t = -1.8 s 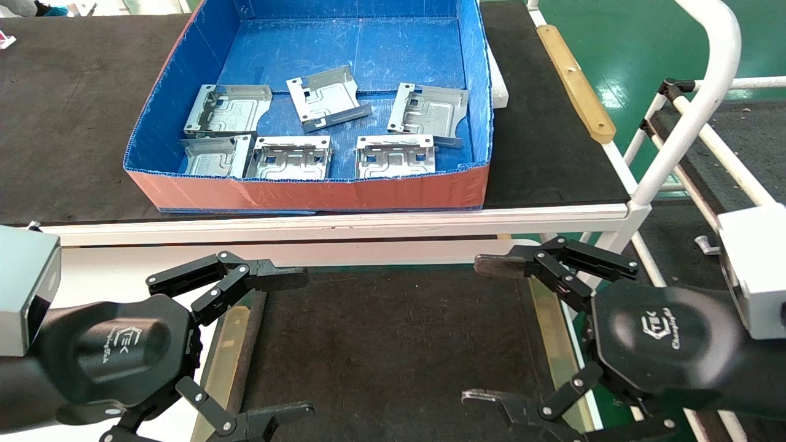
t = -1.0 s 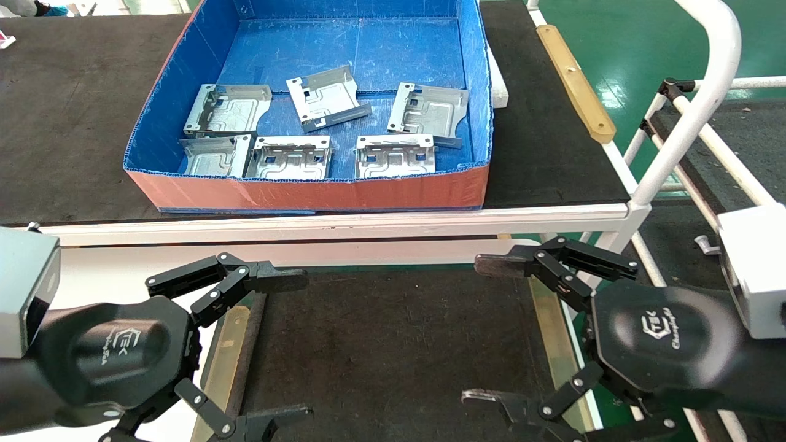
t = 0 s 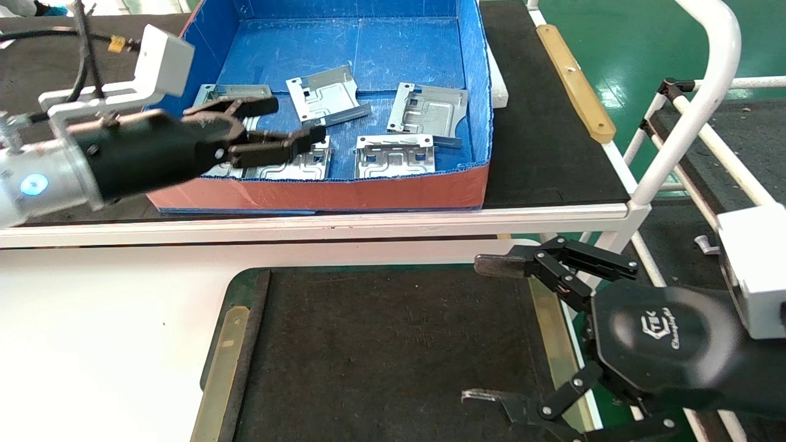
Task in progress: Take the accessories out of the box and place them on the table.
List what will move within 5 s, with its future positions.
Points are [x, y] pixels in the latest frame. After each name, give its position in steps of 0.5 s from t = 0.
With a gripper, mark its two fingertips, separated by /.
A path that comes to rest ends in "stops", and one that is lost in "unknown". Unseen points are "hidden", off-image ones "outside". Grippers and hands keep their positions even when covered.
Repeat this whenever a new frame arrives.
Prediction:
stamped metal bracket: [328, 98] [328, 98] [328, 98] [328, 98] [328, 98] [328, 98] [328, 98] [334, 102] [337, 86] [341, 70] [335, 91]
robot's left gripper: [311, 129]/[274, 102] [309, 99]/[268, 87] [317, 93]/[275, 85] [319, 86]/[275, 82] [321, 86]/[278, 84] [326, 88]/[283, 86] [323, 88]/[285, 86] [318, 87]/[295, 86] [309, 84]/[301, 83] [314, 52]/[307, 51] [332, 17]/[324, 15]
robot's right gripper: [501, 377]/[503, 277] [501, 377]/[503, 277] [501, 377]/[503, 277] [501, 377]/[503, 277] [501, 377]/[503, 277] [501, 377]/[503, 277] [498, 372]/[500, 279] [488, 354]/[491, 291] [482, 332]/[483, 308] [481, 323]/[482, 317] [481, 322]/[482, 317]

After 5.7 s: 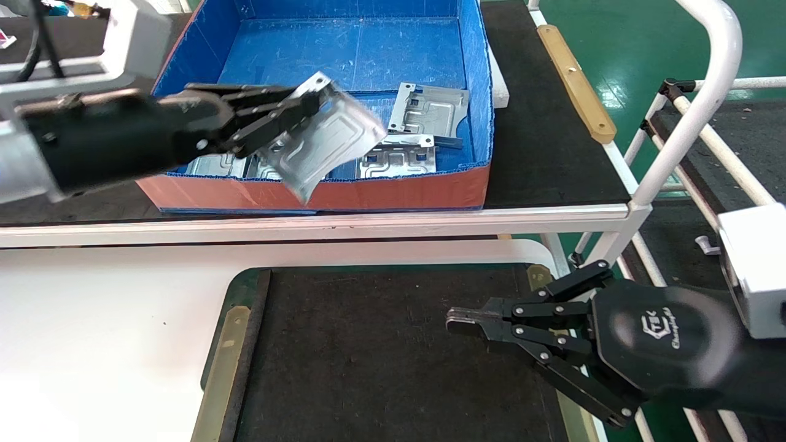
stamped metal bracket: [323, 135] [332, 174] [335, 281] [373, 346] [432, 362] [443, 336] [463, 336] [484, 354] [494, 370] [494, 373] [490, 377]
robot's left gripper: [307, 81]/[301, 75] [313, 124]/[307, 117] [334, 217]/[330, 207] [376, 288]/[374, 279] [430, 310]/[428, 302] [445, 297]/[443, 290] [460, 297]/[458, 289] [479, 314]/[477, 306] [493, 330]/[491, 322] [495, 334]/[492, 324] [494, 339]/[489, 317]
robot's right gripper: [481, 322]/[482, 317] [481, 322]/[482, 317] [481, 325]/[482, 315] [484, 342]/[486, 300] [493, 364]/[496, 284] [501, 376]/[503, 277] stops

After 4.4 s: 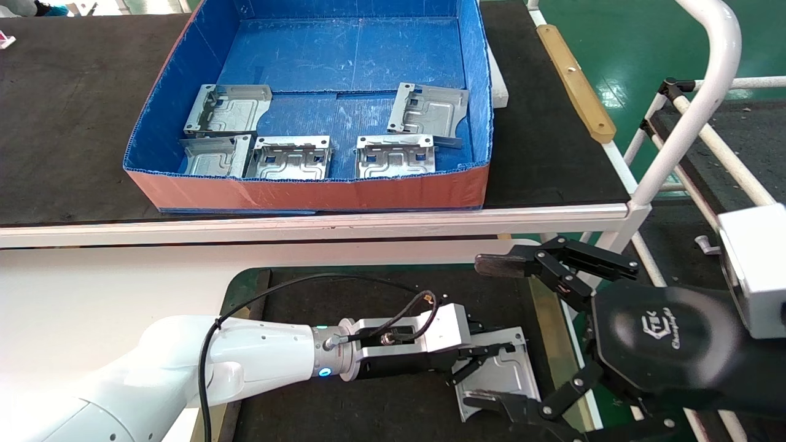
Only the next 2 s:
robot's left gripper: [495, 334]/[493, 325] [494, 338]/[490, 319] [489, 340]/[478, 301] [461, 321]/[441, 269] [421, 307]/[400, 248]

